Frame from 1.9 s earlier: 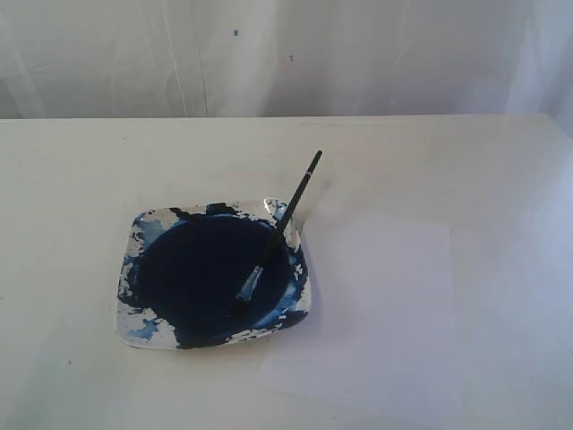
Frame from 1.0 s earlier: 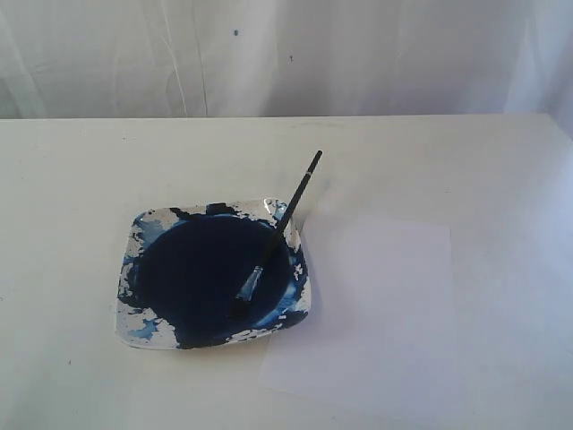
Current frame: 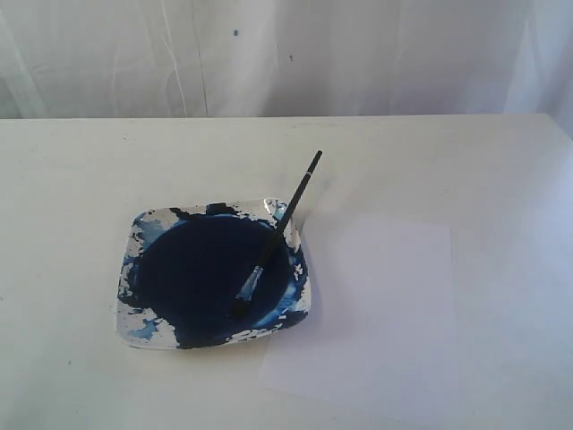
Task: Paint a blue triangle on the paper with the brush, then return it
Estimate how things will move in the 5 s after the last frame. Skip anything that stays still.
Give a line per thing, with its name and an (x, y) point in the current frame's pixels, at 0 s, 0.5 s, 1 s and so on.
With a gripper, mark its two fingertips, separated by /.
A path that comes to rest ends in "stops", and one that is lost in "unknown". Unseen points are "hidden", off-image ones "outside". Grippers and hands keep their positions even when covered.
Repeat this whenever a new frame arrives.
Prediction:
robot's left gripper: outside outside outside outside (155, 216)/(156, 216) (156, 214)/(157, 214) (156, 211)/(157, 212) (156, 208)/(157, 209) (155, 205)/(157, 205) stops
robot's right gripper: outside outside outside outside outside outside outside outside outside outside (439, 133)/(441, 135)

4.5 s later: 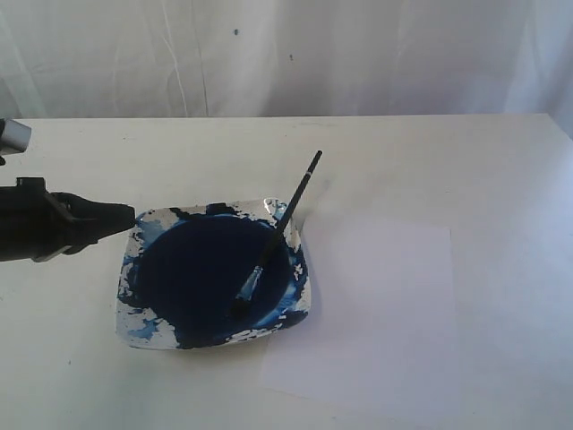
robot's left gripper: (155, 203)/(157, 203) (156, 203)/(157, 203) (156, 197)/(158, 197) (156, 196)/(158, 196) (156, 196)/(158, 196) (156, 196)/(158, 196) (156, 194)/(157, 194) (145, 128)/(146, 129) (290, 83)/(303, 86) (330, 107)/(366, 118) (332, 114)/(369, 121)
robot's right gripper: outside (439, 133)/(441, 135) (441, 204)/(441, 205) (442, 230)/(443, 231) (404, 218)/(405, 219) (417, 229)/(418, 229) (430, 228)/(432, 229) stops

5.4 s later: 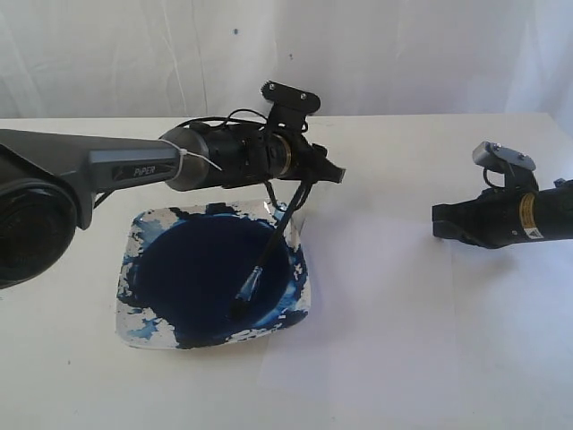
black paintbrush: (278, 234) (278, 234) (270, 234) (268, 208) (268, 140) (274, 97) (246, 101) (221, 131) (247, 141) (281, 131) (294, 124)
robot's left gripper: (340, 116)/(377, 124) (339, 139)/(375, 148) (351, 142)/(363, 145) (351, 133)/(363, 137) (357, 14)/(371, 16) outside outside outside (285, 28)/(291, 23) outside outside

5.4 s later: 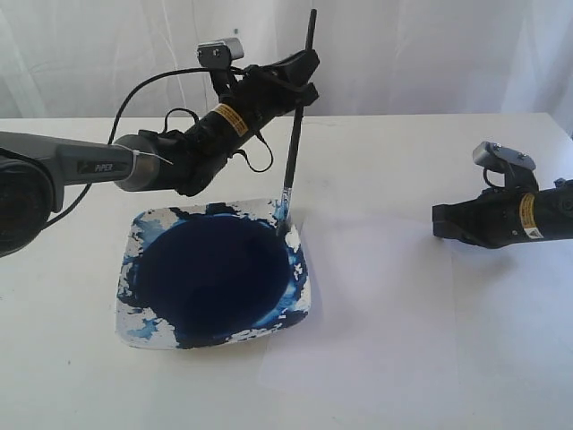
black paintbrush: (297, 124) (295, 120) (297, 108) (320, 120) (382, 159) (445, 191) (460, 212) (442, 219) (401, 201) (358, 180) (355, 162)
robot's left gripper: outside outside outside outside (466, 29)/(471, 25) (541, 49)/(548, 45) (560, 25)/(570, 22) (514, 85)/(522, 82) (466, 68)/(474, 66) (394, 50)/(401, 47) (404, 29)/(410, 25)

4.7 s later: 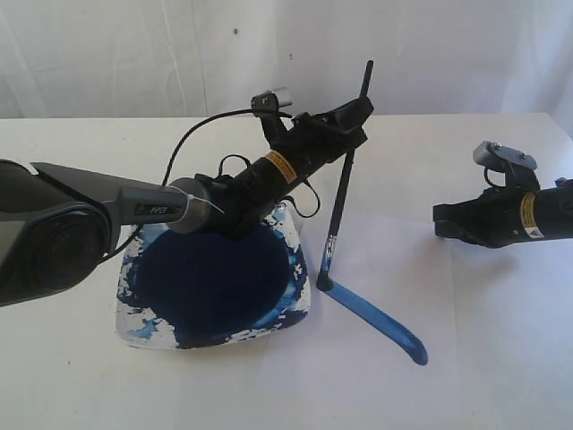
black paintbrush: (346, 174) (361, 155) (385, 144) (416, 130) (423, 125) (421, 96) (423, 96) (432, 99) (440, 102) (447, 96) (426, 67)
robot's left gripper: (395, 51)/(401, 48) outside outside outside (562, 28)/outside (559, 6)/(571, 11) outside outside outside outside outside

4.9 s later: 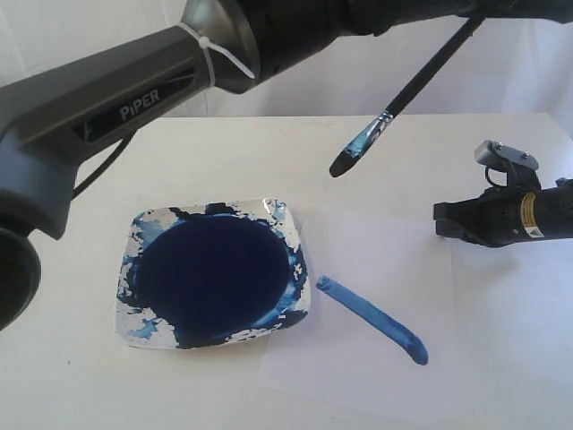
black paintbrush: (430, 70) (413, 56) (405, 73) (400, 100) (408, 154) (426, 178) (431, 182) (431, 172) (458, 177) (467, 166) (440, 163)
robot's left gripper: outside outside outside outside outside (515, 46)/(520, 39) outside outside outside outside (570, 82)/outside

